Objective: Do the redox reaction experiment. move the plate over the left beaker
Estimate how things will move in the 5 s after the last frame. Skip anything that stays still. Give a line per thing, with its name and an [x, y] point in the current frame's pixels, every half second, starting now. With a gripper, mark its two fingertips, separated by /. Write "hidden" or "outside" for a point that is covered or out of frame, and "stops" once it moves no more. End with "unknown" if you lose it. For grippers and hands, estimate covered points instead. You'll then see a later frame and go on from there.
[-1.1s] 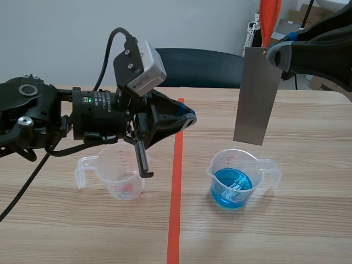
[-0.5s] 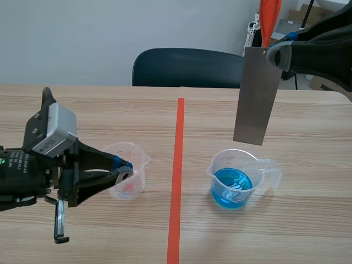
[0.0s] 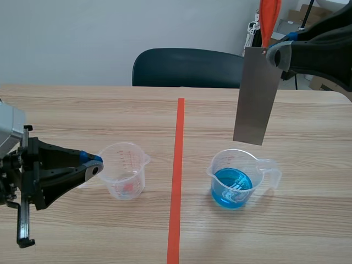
metal plate with red tag: [257, 93] [230, 102] [193, 88] [153, 69] [98, 67] [86, 69] [93, 116] [104, 99] [98, 89] [95, 87] [95, 87]
robot's left gripper: [97, 161]/[97, 161] [78, 123]/[88, 149] [48, 130]/[84, 163] [11, 171]/[57, 189] outside/[32, 227] outside/[32, 258] [19, 221]/[71, 237] [27, 224]/[76, 241] outside outside outside
robot's right gripper: [276, 53]/[276, 53] [242, 67]/[242, 67] [208, 36]/[208, 36] [156, 22]/[156, 22] [93, 19]/[93, 19] [80, 26]/[80, 26] [87, 79]/[88, 79] [107, 68]/[107, 68] [90, 48]/[90, 48] stops

